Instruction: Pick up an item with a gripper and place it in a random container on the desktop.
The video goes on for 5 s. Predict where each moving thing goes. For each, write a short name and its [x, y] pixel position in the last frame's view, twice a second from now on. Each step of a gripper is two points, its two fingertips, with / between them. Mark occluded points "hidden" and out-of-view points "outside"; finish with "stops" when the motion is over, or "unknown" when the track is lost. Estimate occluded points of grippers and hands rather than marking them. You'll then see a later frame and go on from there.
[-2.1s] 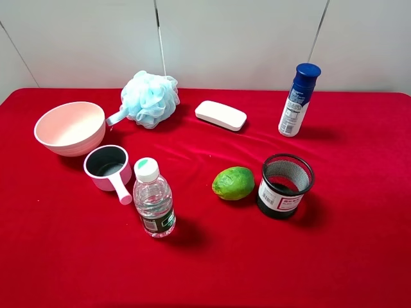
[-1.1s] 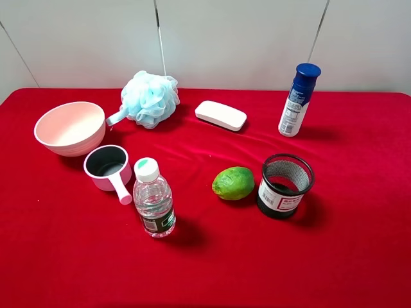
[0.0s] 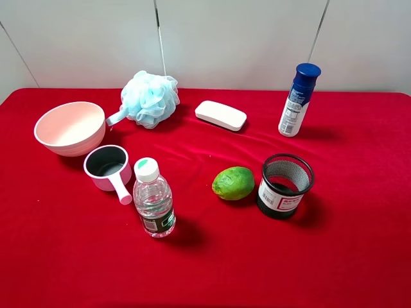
blue and white bottle: [299, 100] [299, 100] [299, 100] [299, 100] [299, 100] [299, 100] [299, 100] [300, 101] [302, 100] [306, 90] [314, 60]
black robot gripper: outside outside [404, 44]/[410, 44] [338, 26]/[399, 23] [306, 55]/[355, 55] [290, 77]/[334, 78] [284, 91]/[322, 92] [290, 97]/[316, 97] [293, 98]/[316, 97] [296, 88]/[320, 88] [304, 58]/[330, 57]

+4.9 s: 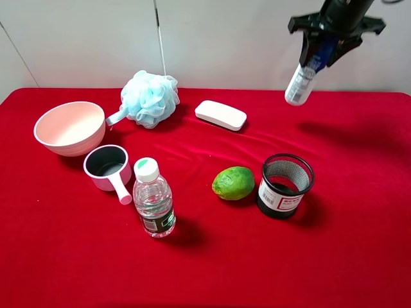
blue and white bottle: [313, 67] [318, 38] [334, 47] [342, 69] [339, 102] [329, 134] [323, 142] [303, 151] [296, 161] [292, 167] [292, 167]
black robot gripper: [302, 65]/[328, 65] [307, 34]/[337, 33] [320, 45]/[354, 44] [325, 70]/[361, 66] [323, 104]/[359, 98] [315, 137]/[350, 128] [311, 144]/[345, 134] [292, 152]/[323, 142] [286, 165]/[314, 154] [282, 171]/[312, 158] [281, 168]/[320, 152]

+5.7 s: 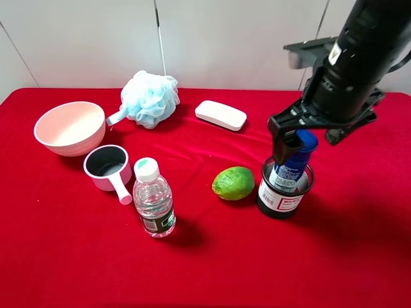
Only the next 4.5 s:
black robot gripper: [279, 164]/[331, 144] [307, 145]/[368, 125] outside outside outside outside outside outside outside outside

